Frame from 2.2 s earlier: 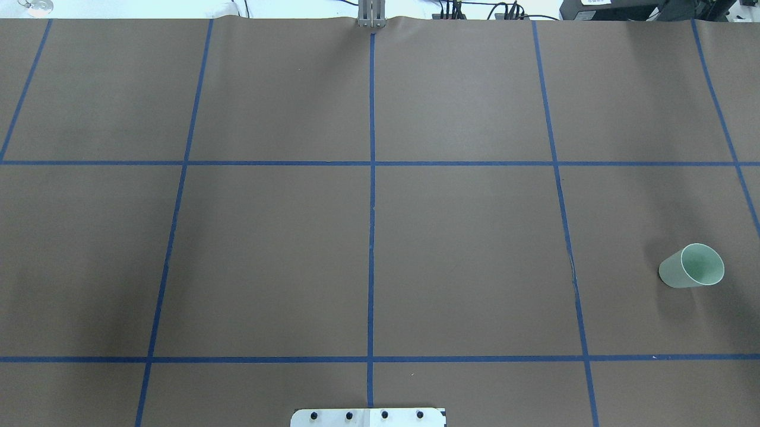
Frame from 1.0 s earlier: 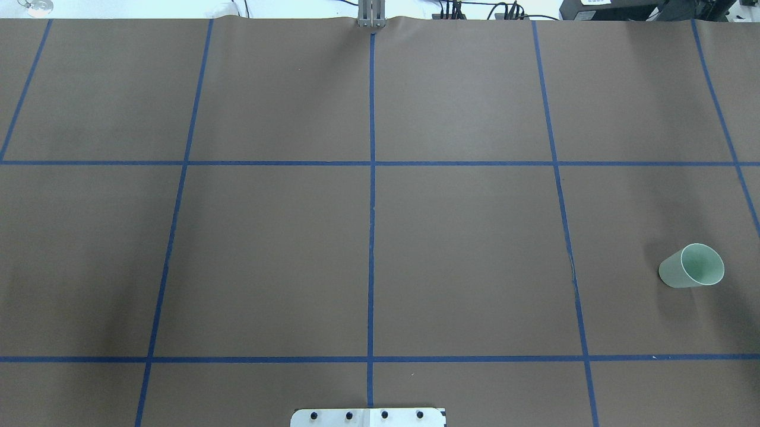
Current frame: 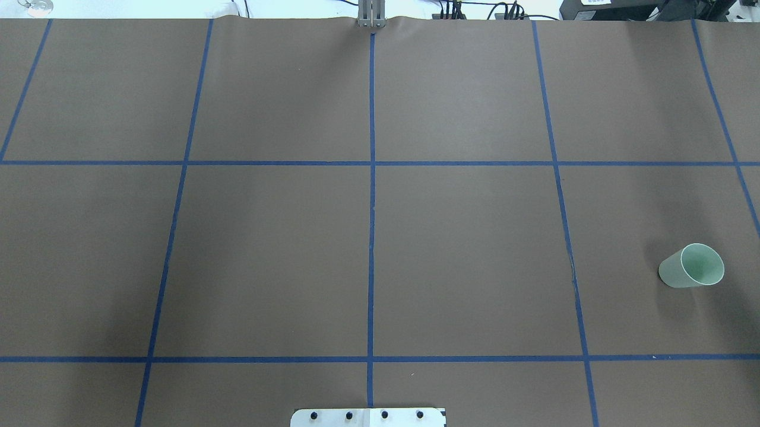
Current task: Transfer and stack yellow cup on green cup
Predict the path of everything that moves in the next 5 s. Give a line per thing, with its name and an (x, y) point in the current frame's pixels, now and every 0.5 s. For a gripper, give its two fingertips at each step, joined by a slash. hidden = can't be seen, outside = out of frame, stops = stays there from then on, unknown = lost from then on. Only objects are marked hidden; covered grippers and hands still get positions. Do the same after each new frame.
robot's right gripper: outside outside outside outside stops

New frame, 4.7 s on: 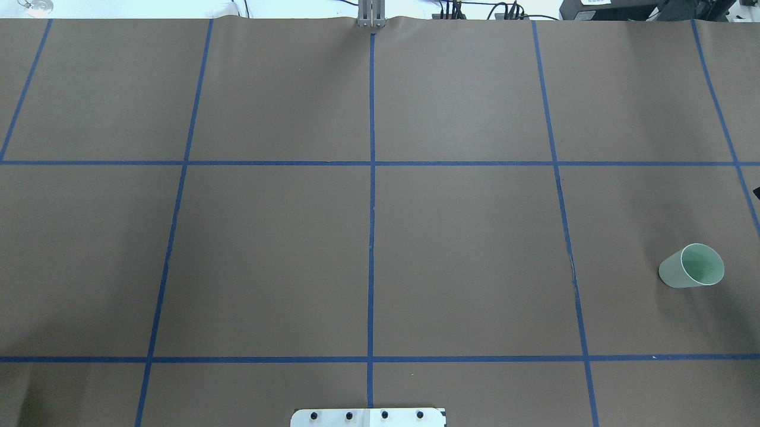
yellow cup: hidden hidden hidden hidden hidden hidden hidden hidden (20, 152) (154, 114) (257, 117)
robot's left gripper: outside outside outside outside outside outside outside outside (13, 169)/(48, 156) (164, 115)/(196, 107) (279, 127)/(310, 129)
robot's right gripper: (759, 196)/outside (759, 196)/outside (759, 195)/outside (757, 193)/outside (755, 188)/outside (753, 186)/outside (752, 187)/outside (752, 189)/outside (747, 185)/outside (718, 166)/(756, 156) (627, 144)/(667, 139)

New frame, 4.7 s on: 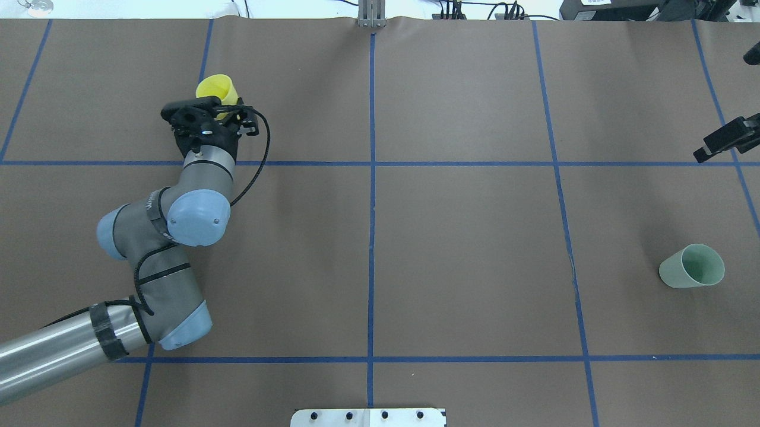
yellow cup: (218, 96) (279, 128) (339, 160) (399, 191) (400, 197) (405, 194) (411, 189) stops
robot's left gripper: (212, 109)/(244, 104) (317, 136)/(347, 143) (393, 162)/(422, 178) (392, 186)/(417, 207) (391, 191)/(415, 215) (397, 188)/(421, 212) (403, 182)/(428, 206) (404, 180)/(428, 203) stops
robot's right gripper: (696, 158)/(734, 149) (585, 138)/(626, 134) (496, 139)/(540, 138) (456, 139)/(500, 137) (437, 145)/(481, 143) (422, 153)/(466, 152) (415, 167)/(457, 165) (415, 176)/(448, 176) (421, 180)/(438, 179) (424, 180)/(432, 180) (425, 180)/(429, 180)

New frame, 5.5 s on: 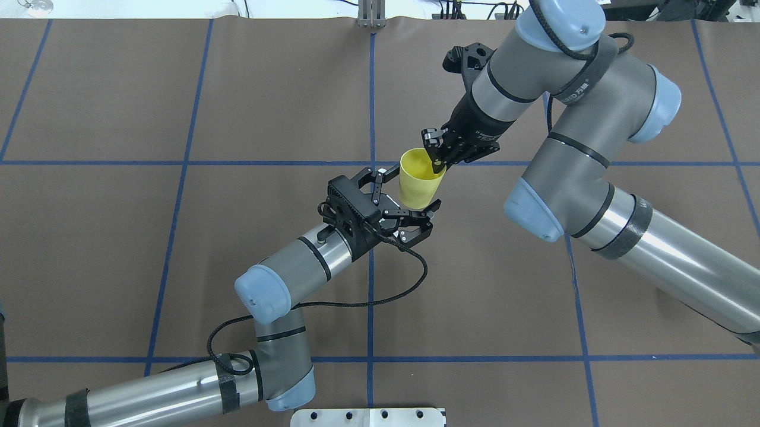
yellow cup: (420, 179) (468, 149) (572, 139) (659, 162) (716, 194) (729, 215) (729, 227) (726, 236) (722, 245) (715, 255) (704, 263)
robot's left gripper: (405, 169)/(440, 202) (404, 166)/(440, 199) (389, 144)/(427, 172) (337, 112)/(377, 121) (273, 95)/(313, 96) (210, 89)/(252, 95) (152, 100)/(192, 106) (129, 123)/(168, 129) (120, 129)/(160, 135) (108, 138)/(149, 145) (53, 148)/(95, 156)
robot's right gripper: (436, 169)/(440, 169) (486, 142)/(488, 143) (598, 133)/(600, 133) (681, 155)/(684, 155) (747, 196)/(749, 196) (759, 216)/outside (749, 228)/(751, 228) (744, 243)/(746, 243) (742, 245)/(744, 245) (734, 248)/(747, 247) (712, 223)/(754, 223)

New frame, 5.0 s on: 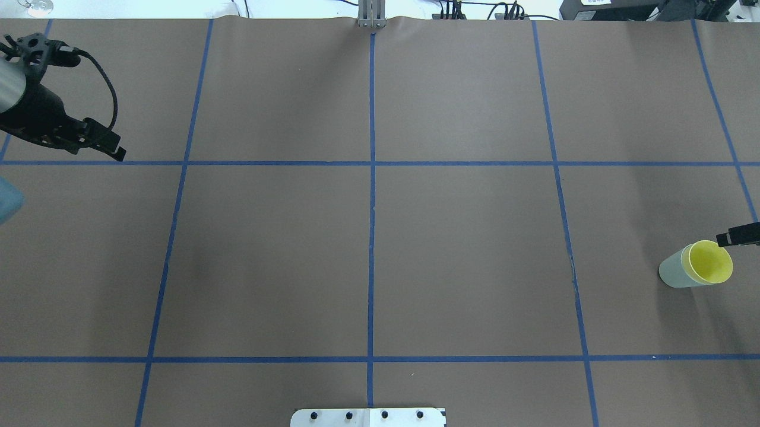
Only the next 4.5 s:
robot's left gripper: (60, 149)/(102, 156) outside/(8, 145) outside outside outside outside stops
robot's right gripper: (715, 229)/(754, 228) (713, 166)/outside (732, 142)/outside (753, 126)/outside outside outside stops

